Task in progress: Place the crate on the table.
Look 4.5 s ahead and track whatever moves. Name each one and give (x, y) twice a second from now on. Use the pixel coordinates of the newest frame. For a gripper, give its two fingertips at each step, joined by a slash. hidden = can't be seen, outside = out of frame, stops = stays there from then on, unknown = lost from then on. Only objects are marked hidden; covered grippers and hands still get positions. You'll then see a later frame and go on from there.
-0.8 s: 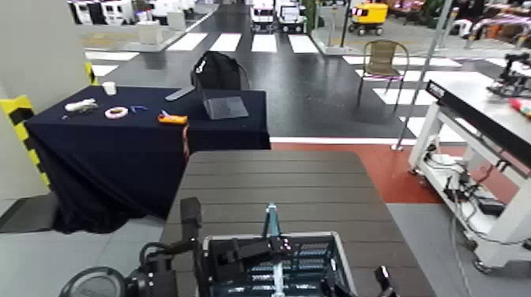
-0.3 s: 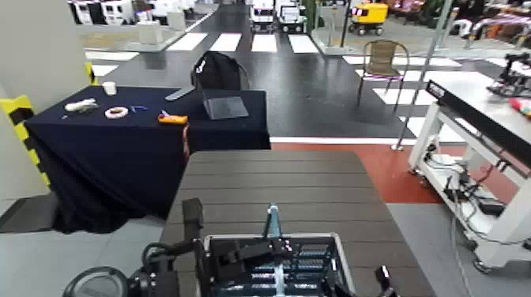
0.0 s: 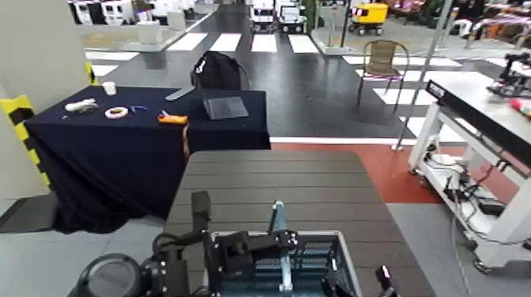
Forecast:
blue plastic crate with handle: (280, 288) (283, 265) (290, 243) stops
left gripper: (298, 238)/(295, 244) (298, 212)/(295, 218) (300, 192)/(298, 197) (301, 194)/(299, 200) (303, 195)/(298, 202) (305, 189)/(287, 203) (287, 179)/(266, 191) (257, 171)/(230, 178) (227, 183)/(190, 183) (208, 206)/(163, 202)

